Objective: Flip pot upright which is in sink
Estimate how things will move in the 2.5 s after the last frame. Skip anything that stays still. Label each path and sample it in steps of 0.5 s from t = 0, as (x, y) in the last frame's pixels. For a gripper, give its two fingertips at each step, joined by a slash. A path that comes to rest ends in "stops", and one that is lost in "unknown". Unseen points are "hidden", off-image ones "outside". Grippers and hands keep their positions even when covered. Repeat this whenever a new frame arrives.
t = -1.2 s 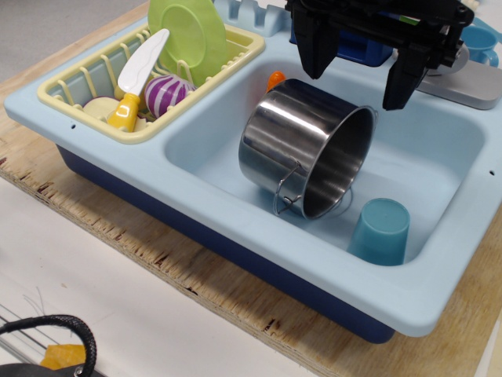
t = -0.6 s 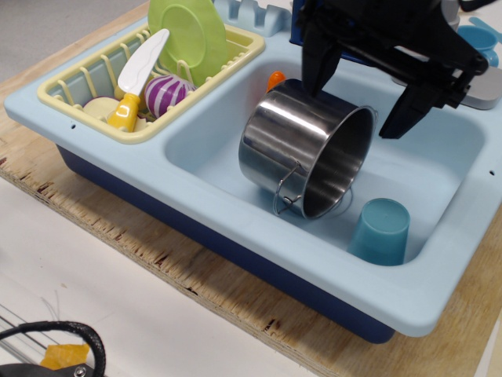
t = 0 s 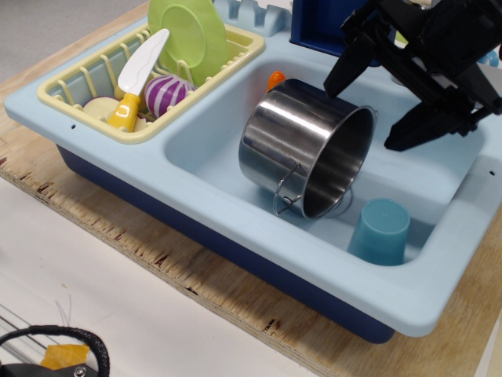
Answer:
stainless steel pot: (307, 148) (307, 148) (304, 142) (307, 135) (319, 146) (298, 155)
black robot gripper: (329, 96)/(389, 148) (301, 102)/(358, 151) (279, 109)/(333, 146) (264, 101)/(308, 126) (258, 114)/(286, 125) (242, 110)/(282, 122)

